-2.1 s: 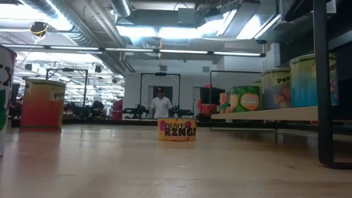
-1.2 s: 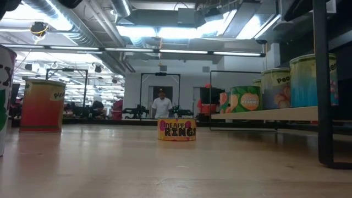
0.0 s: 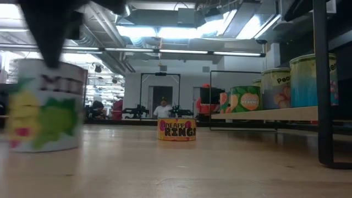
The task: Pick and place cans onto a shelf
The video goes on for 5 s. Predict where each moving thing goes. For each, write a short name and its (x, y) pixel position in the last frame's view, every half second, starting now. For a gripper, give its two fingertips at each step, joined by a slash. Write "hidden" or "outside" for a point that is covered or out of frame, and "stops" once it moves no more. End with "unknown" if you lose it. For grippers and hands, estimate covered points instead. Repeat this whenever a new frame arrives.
white mixed fruit can: (48, 106) (120, 111) (131, 111) stops
robot's left gripper: (56, 70)/(56, 70) (121, 87)/(121, 87) (132, 90)/(131, 90) (132, 91)/(130, 89) (133, 90)/(131, 88) (144, 39)/(143, 35) outside (105, 14)/(97, 5) (103, 9)/outside stops
robot's right gripper: (296, 16)/(287, 20) (296, 16)/(286, 20) (296, 16)/(286, 20) (296, 16)/(286, 20) (296, 15)/(286, 20) outside outside outside (144, 51)/(144, 51) (136, 75)/(135, 74) (137, 86)/(136, 84)

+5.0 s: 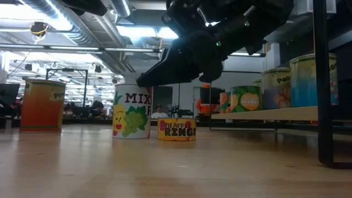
white mixed fruit can: (133, 112) (133, 111) (134, 111) (139, 111) (141, 111) (140, 111) (138, 113) (136, 115) (134, 118) (136, 119) (138, 119)
robot's left gripper: (104, 9)/outside (104, 9)/outside (104, 8)/outside (104, 8)/outside (104, 8)/outside (104, 8)/outside (104, 8)/outside (104, 7)/outside (103, 8)/outside (97, 44)/(90, 33) (117, 112)/(114, 110)
robot's right gripper: (137, 86)/(136, 84) (139, 89)/(138, 87) (141, 92)/(141, 90) (141, 92)/(141, 92) (140, 90)/(140, 90) (136, 85)/(136, 85) (138, 74)/(138, 74) (144, 58)/(144, 58) (147, 60)/(146, 61) (148, 65)/(147, 68) (146, 88)/(143, 92)

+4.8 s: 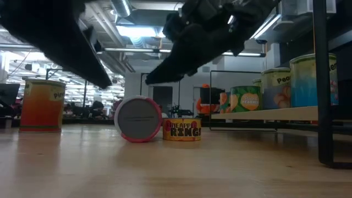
white mixed fruit can: (139, 119) (137, 118) (138, 116) (140, 114) (141, 112) (139, 110) (141, 96) (177, 56) (228, 18) (253, 32) (268, 62)
robot's left gripper: (109, 85)/(104, 80) (125, 124)/(124, 124) (126, 125)/(125, 125) (129, 125)/(129, 126) (128, 126)/(128, 126) (117, 133)/(115, 133) (108, 138)/(104, 137) stops
robot's right gripper: (147, 78)/(145, 82) (146, 90)/(144, 94) (149, 102)/(144, 108) (153, 96)/(146, 104) (151, 92)/(149, 94) (149, 85)/(148, 85) (149, 78)/(149, 79) (183, 40)/(182, 40) outside outside (280, 42)/(278, 42)

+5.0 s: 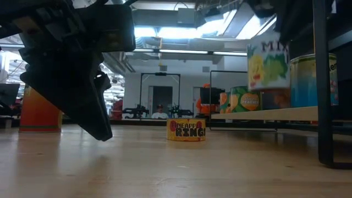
white mixed fruit can: (268, 62) (269, 84) stops
robot's left gripper: (109, 138)/(105, 137) (109, 138)/(105, 137) (109, 138)/(105, 137) (108, 138)/(105, 136) (109, 137)/(105, 136) (115, 133)/(111, 131) (167, 65)/(167, 54) (137, 22)/(138, 12) (73, 34)/(75, 31) (47, 59)/(50, 61) (61, 71)/(65, 72)
robot's right gripper: (280, 42)/(278, 42) (279, 67)/(276, 66) (280, 67)/(276, 66) (284, 68)/(274, 66) (281, 61)/(272, 60) (271, 25)/(262, 25) (264, 18)/(255, 19) (262, 16)/(253, 17) (259, 13)/(250, 14) stops

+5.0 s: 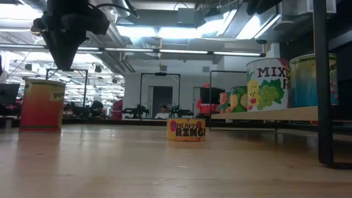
tall red pineapple can: (43, 106) (43, 106) (40, 106) (59, 100) (78, 95) (83, 93) (77, 95) (72, 96) (69, 99) stops
robot's left gripper: (61, 71)/(65, 72) (63, 80)/(67, 82) (52, 90)/(56, 93) (53, 92)/(55, 93) (67, 81)/(67, 81) (108, 34)/(108, 34) (83, 15)/(82, 15) (57, 50)/(57, 50) (57, 58)/(56, 57) (63, 59)/(54, 55) (77, 37)/(69, 32)
robot's right gripper: (259, 13)/(250, 14) (259, 13)/(250, 14) (259, 13)/(250, 14) (259, 13)/(250, 14) (259, 13)/(250, 14) (254, 7)/(245, 9) outside outside outside/(195, 1) (188, 37)/(182, 38) (166, 22)/(162, 23)

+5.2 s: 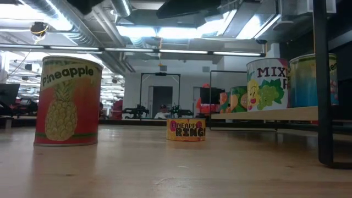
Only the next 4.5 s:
robot's left gripper: (85, 11)/(77, 5) outside (75, 3)/outside (71, 27)/(65, 23) stops
robot's right gripper: (161, 16)/(157, 18) (151, 3)/(149, 6) outside (94, 6)/(95, 17) (58, 33)/(64, 43) (69, 58)/(73, 62) (67, 71)/(70, 72) (67, 71)/(67, 71) (86, 22)/(86, 23) outside

